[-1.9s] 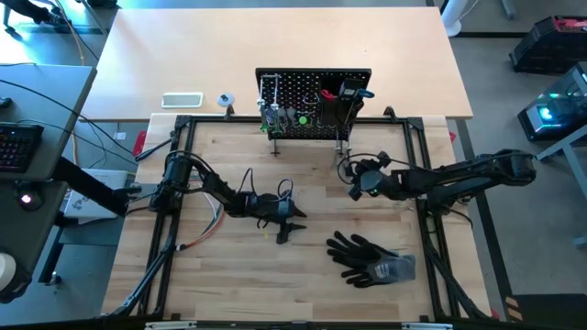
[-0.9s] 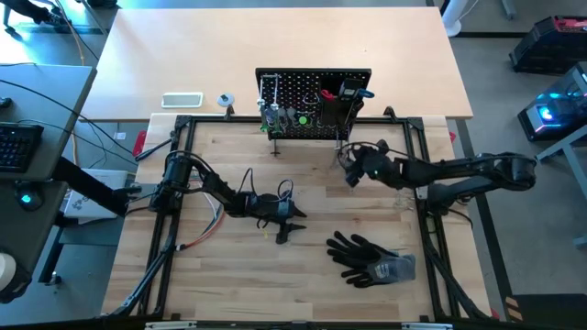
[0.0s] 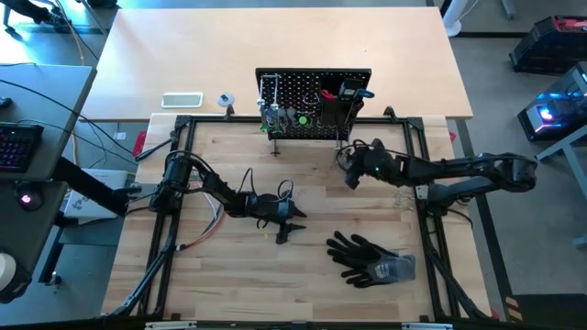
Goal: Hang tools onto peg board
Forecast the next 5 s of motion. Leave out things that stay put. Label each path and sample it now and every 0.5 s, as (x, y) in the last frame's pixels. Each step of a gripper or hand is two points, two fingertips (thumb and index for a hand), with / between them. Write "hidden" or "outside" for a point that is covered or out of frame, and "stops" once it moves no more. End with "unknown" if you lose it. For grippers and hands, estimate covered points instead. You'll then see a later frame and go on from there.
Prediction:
small dark gray tool: (349, 162) (339, 166) (332, 176) (305, 159) (283, 143) (277, 134) (276, 131) (275, 129) stops
robot's right gripper: (345, 157)/(345, 157) (349, 157)/(349, 157) (335, 165)/(335, 165) (306, 147)/(306, 147) (283, 128)/(283, 128) (281, 115)/(281, 115) (281, 113)/(281, 113) stops

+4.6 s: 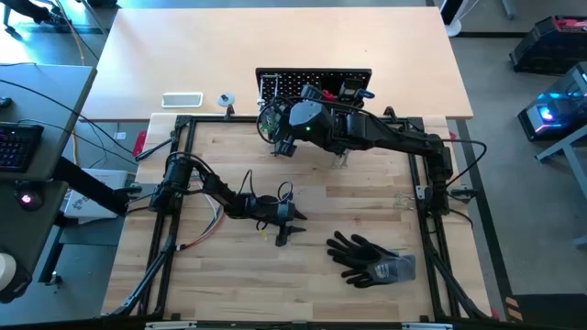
small dark gray tool: (273, 126) (273, 125) (269, 124) (269, 122) (271, 125) (276, 141) (282, 164) (292, 178) (301, 192) (282, 201) (281, 200)
robot's left gripper: (307, 220)/(306, 230) (307, 220)/(306, 230) (306, 220)/(305, 230) (306, 220)/(305, 230) (306, 220)/(305, 230) (307, 220)/(306, 230) (313, 208)/(311, 220) (296, 203)/(293, 215) (282, 176)/(282, 191) (286, 182)/(284, 197) (290, 181)/(287, 196)
robot's right gripper: (280, 110)/(280, 110) (279, 111)/(279, 111) (278, 110)/(278, 110) (279, 106)/(279, 106) (280, 108)/(280, 108) (282, 123)/(282, 123) (284, 154)/(284, 154) (299, 166)/(299, 166) (296, 178)/(296, 178) (282, 188)/(282, 188) (279, 190)/(279, 190)

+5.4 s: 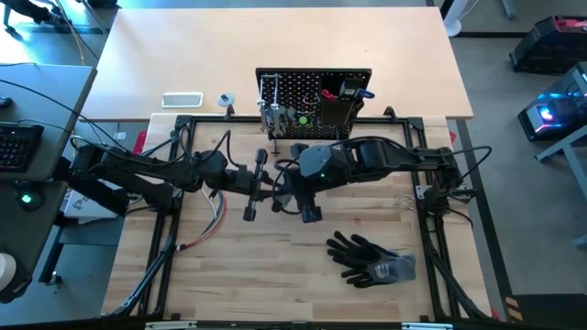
small dark gray tool: (281, 199) (281, 192) (270, 160) (252, 147) (254, 139) (252, 133) (253, 131) (254, 130) stops
robot's left gripper: (290, 189)/(289, 193) (290, 186)/(290, 186) (277, 153)/(277, 153) (256, 133)/(256, 133) (255, 124)/(255, 124) (252, 118)/(252, 118) (252, 115)/(252, 115) (253, 113)/(253, 113) (253, 111)/(253, 111) (255, 109)/(255, 109) (259, 112)/(259, 112)
robot's right gripper: (280, 190)/(280, 190) (293, 183)/(293, 180) (310, 182)/(310, 171) (322, 196)/(322, 184) stops

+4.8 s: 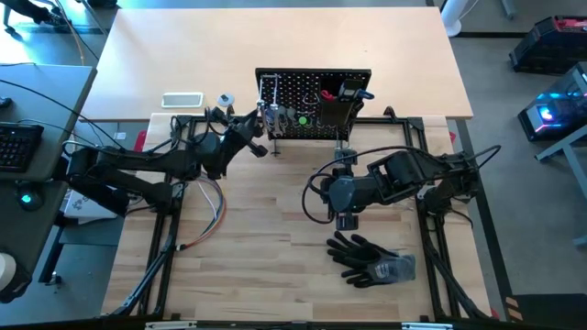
robot's left gripper: (257, 110)/(257, 110) (258, 110)/(261, 113) (259, 108)/(267, 116) (260, 111)/(270, 122) (252, 118)/(262, 130) (243, 144)/(251, 158) (230, 159)/(235, 173) (233, 165)/(236, 179) stops
robot's right gripper: (326, 196)/(326, 185) (326, 196)/(326, 185) (325, 195)/(326, 184) (327, 195)/(327, 184) (328, 194)/(329, 183) (341, 193)/(341, 181) (377, 187)/(377, 175) (370, 190)/(370, 180) (365, 182)/(365, 173) (367, 166)/(368, 158) (367, 170)/(368, 163)

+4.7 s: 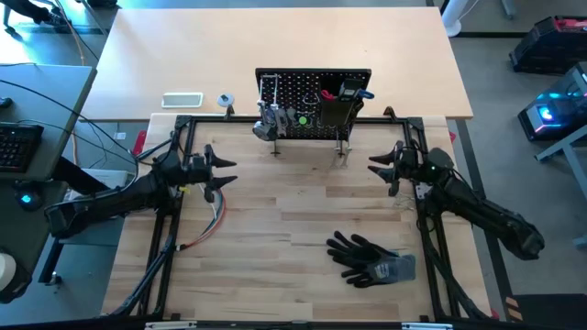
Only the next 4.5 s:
human hand: outside outside outside outside outside outside outside outside (3, 203)/(19, 189) (6, 190)/(18, 180)

